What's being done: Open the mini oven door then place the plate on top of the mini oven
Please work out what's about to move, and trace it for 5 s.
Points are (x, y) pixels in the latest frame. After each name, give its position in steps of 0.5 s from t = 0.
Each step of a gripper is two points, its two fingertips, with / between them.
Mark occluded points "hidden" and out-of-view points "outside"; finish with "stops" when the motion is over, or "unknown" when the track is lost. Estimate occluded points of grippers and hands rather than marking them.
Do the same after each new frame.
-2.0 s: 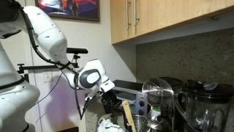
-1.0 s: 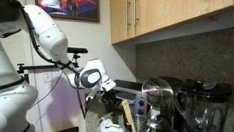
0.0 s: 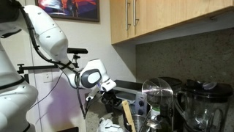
mini oven glass door: (116, 102) (115, 102) (115, 103) (114, 104) (113, 106) (112, 108) (111, 110) (109, 113) (109, 117) stops
gripper: (114, 115)/(116, 106) (118, 117)/(117, 107) (119, 120)/(116, 109) (119, 121)/(115, 110) (117, 124)/(112, 113) (117, 124)/(111, 114) (121, 122)/(111, 114) (123, 121)/(111, 115) (123, 122)/(111, 115) (122, 120)/(112, 111) (121, 121)/(110, 112)

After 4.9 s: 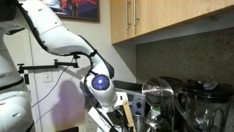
white plate: hidden hidden (116, 103) (116, 103) hidden hidden hidden hidden hidden (107, 111) (102, 110)
gripper: (122, 120)/(111, 112) (119, 117)/(108, 108) (119, 106)/(109, 97) (120, 107)/(113, 96) (120, 108)/(116, 98) (123, 112)/(120, 102) (124, 113)/(121, 104) (123, 107)/(123, 104) (122, 109)/(122, 108) (120, 115)/(120, 114) (115, 111)/(115, 110)

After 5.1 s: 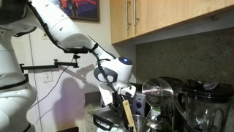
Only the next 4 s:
white plate: (102, 110) (103, 98) (104, 85) (113, 82) (121, 85) (122, 85) stops
gripper: (115, 110)/(114, 109) (114, 97)/(114, 97) (115, 84)/(114, 84) (123, 79)/(123, 78) (127, 87)/(126, 87) (129, 91)/(127, 85) (132, 93)/(127, 84) (132, 92)/(125, 84) (128, 87)/(120, 81)

